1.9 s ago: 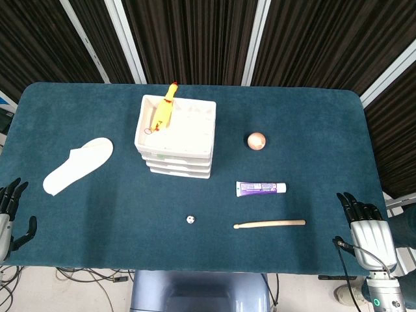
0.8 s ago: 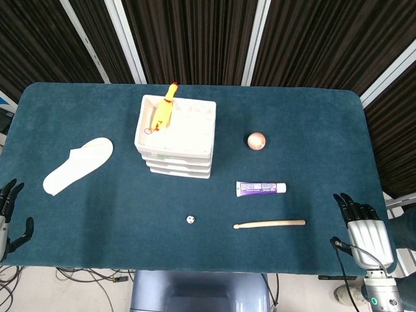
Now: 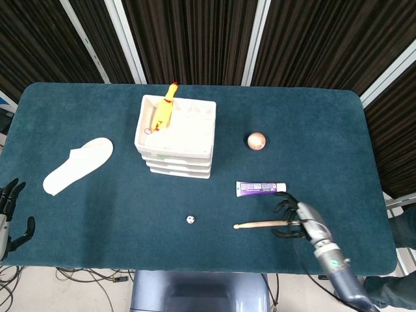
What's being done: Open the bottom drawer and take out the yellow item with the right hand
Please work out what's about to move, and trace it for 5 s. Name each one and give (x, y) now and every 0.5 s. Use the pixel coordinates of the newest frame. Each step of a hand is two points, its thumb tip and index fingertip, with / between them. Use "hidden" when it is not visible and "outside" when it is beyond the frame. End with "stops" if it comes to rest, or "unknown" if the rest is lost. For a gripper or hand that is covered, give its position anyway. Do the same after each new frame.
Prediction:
clear plastic drawer: (181, 156) (181, 156) (181, 156) (181, 156) (181, 156) (181, 156) (181, 156) (180, 156) (180, 156) (176, 159) (172, 166)
right robot hand: (272, 231)/(276, 194) (220, 226)/(222, 187) (196, 213)/(196, 179) (184, 204)/(184, 173) (175, 199)/(175, 170) (171, 197)/(171, 168) (168, 194)/(168, 166) (166, 193)/(167, 165) (165, 194)/(166, 166) (163, 200)/(161, 173) (163, 209)/(159, 182)

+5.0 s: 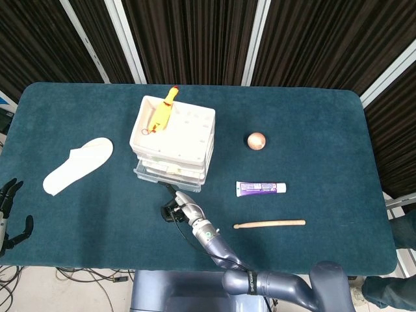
clear plastic drawer: (172, 166) (172, 168) (172, 168) (172, 168) (172, 168) (172, 168) (170, 172) (169, 179) (168, 183) stops
small yellow packet: (174, 164) (173, 166) (173, 166) (173, 166) (173, 166) (173, 166) (172, 171) (171, 177) (170, 182) stops
right robot hand: (163, 209)/(159, 182) (164, 219)/(158, 192) (167, 220)/(159, 191) (172, 213)/(163, 183) (179, 207)/(171, 179) (181, 206)/(172, 182) (180, 208)/(171, 187) (180, 214)/(170, 195) (180, 219)/(170, 199) (176, 221)/(165, 197) (177, 211)/(157, 182)

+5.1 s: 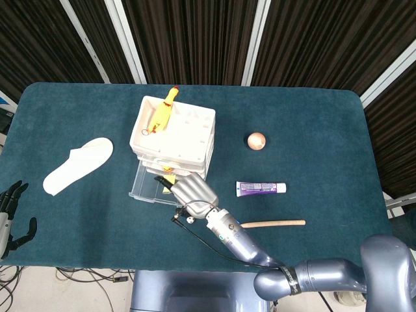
small yellow packet: (170, 184) hidden hidden hidden hidden hidden hidden hidden hidden hidden (223, 194)
right robot hand: (177, 209)/(155, 178) (166, 196)/(146, 175) (166, 194)/(150, 178) (166, 193)/(153, 181) (167, 192)/(155, 182) (167, 191)/(157, 183) (167, 190)/(160, 183) (165, 188)/(160, 182) (168, 189)/(161, 182) (187, 194)/(177, 185) (222, 197)/(213, 186)

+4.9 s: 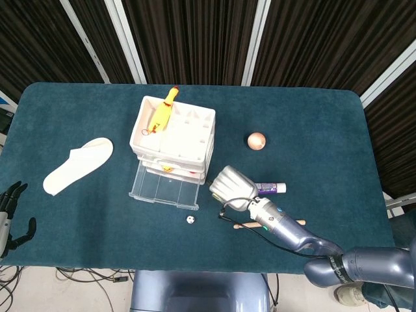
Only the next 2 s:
small yellow packet: (222, 192) (231, 198) (233, 203) stops
right robot hand: (220, 196)/(211, 185) (229, 202)/(223, 193) (230, 206)/(217, 193) (241, 208)/(231, 182) (291, 211)/(288, 170)

